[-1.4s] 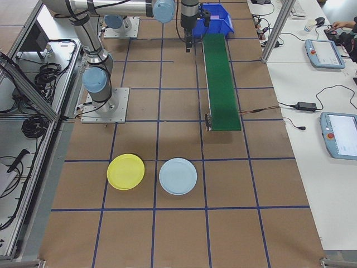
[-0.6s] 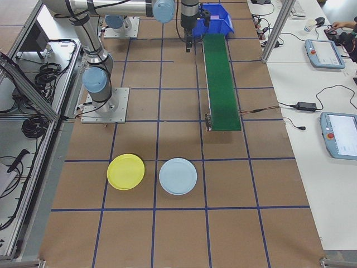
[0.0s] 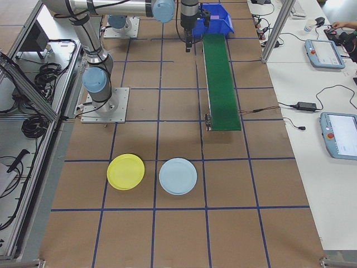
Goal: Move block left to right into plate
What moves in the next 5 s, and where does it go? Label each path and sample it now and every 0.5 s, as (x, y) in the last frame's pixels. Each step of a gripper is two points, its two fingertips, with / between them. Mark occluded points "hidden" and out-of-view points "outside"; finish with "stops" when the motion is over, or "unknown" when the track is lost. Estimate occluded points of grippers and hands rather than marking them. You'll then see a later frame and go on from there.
purple block: (215, 18) (215, 18) (215, 18) (215, 18) (215, 18) (215, 17) (217, 12) (218, 6) (219, 6) (217, 23) (214, 36)
robot's left gripper: outside outside/(215, 4) (220, 8)/(221, 15) (220, 13)/(222, 19) (219, 16)/(220, 22) (216, 24)/(216, 26) (218, 19)/(218, 22) outside/(222, 2) (220, 5)/(221, 7) (217, 23)/(219, 28) (215, 27)/(217, 34)

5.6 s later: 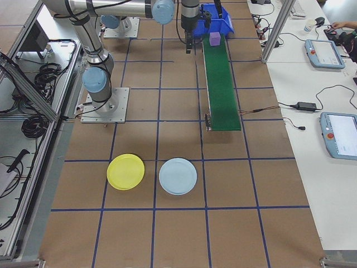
robot's left gripper: (219, 10)/(221, 18) outside/(217, 2) (208, 0)/(209, 8) (203, 10)/(204, 16) (202, 13)/(203, 19) (201, 15)/(202, 21) (199, 18)/(199, 24) stops
robot's right gripper: (188, 42)/(189, 53) (189, 43)/(190, 55) (195, 48)/(195, 61) (209, 65)/(209, 79) (218, 73)/(220, 87) (221, 74)/(223, 89) (219, 79)/(220, 94) (220, 79)/(221, 95) (219, 79)/(220, 95) (219, 79)/(220, 95) (222, 80)/(223, 96)

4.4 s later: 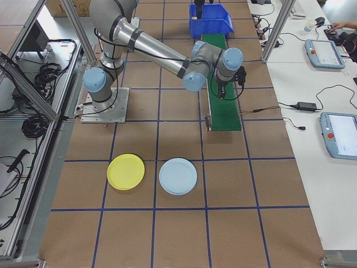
purple block: hidden hidden (221, 80) (222, 82) (222, 86) (223, 91) (223, 95) (223, 98) (223, 101) (224, 103) (225, 104)
yellow block: hidden hidden hidden hidden hidden hidden (199, 18) hidden hidden hidden (216, 23)
robot's left gripper: (198, 18)/(199, 23) (198, 18)/(199, 23) (198, 18)/(199, 24) (198, 19)/(199, 25) (197, 20)/(198, 26) (197, 23)/(198, 26) (202, 16)/(202, 19) outside outside (216, 12)/(217, 15) (218, 21)/(218, 24)
robot's right gripper: (219, 80)/(220, 95) (221, 80)/(222, 96) (227, 78)/(227, 94) (228, 77)/(229, 93) (229, 79)/(229, 95) (226, 84)/(226, 99) (226, 88)/(227, 103) (224, 93)/(225, 107) (224, 94)/(225, 108) (222, 101)/(223, 104) (224, 104)/(225, 107)

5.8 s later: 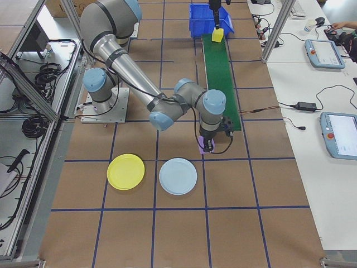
purple block: (206, 145) (197, 153) (187, 161) (178, 169) stops
yellow block: (218, 35) (218, 39) (218, 42) (219, 46) (219, 49) (220, 52) (220, 56) (221, 59) (221, 61) hidden hidden
robot's left gripper: (217, 22)/(218, 29) (215, 8)/(217, 14) outside outside outside outside outside stops
robot's right gripper: (205, 144)/(205, 148) (185, 157)/(186, 172) (179, 160)/(179, 177) (192, 154)/(192, 171) (215, 117)/(216, 132) (228, 92)/(229, 107) (233, 85)/(237, 100) (231, 85)/(233, 101) (231, 86)/(232, 101) stops

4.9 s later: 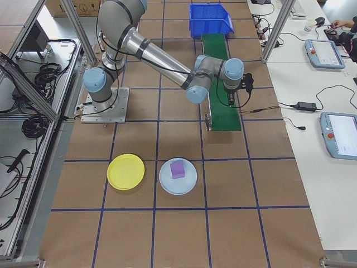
yellow block: hidden (223, 76) (224, 80) (224, 84) (224, 88) (225, 93) (226, 97) (225, 103) (219, 112) (213, 121) (175, 143)
robot's right gripper: (230, 86)/(231, 102) (229, 86)/(230, 102) (229, 86)/(230, 102) (229, 86)/(229, 102) (229, 86)/(230, 101) (229, 86)/(229, 101) (230, 87)/(230, 102) (230, 93)/(230, 107) (229, 106)/(229, 113) (218, 115)/(219, 121) (177, 140)/(177, 148)

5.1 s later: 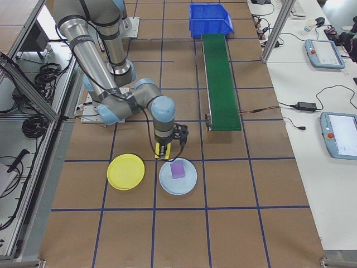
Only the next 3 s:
yellow block: (162, 150) (150, 154) (137, 158) (124, 162) stops
robot's right gripper: (164, 147)/(162, 155) (135, 155)/(129, 168) (131, 155)/(123, 172) (137, 154)/(128, 171) (173, 105)/(169, 119) (190, 43)/(190, 55) (190, 30)/(191, 43)

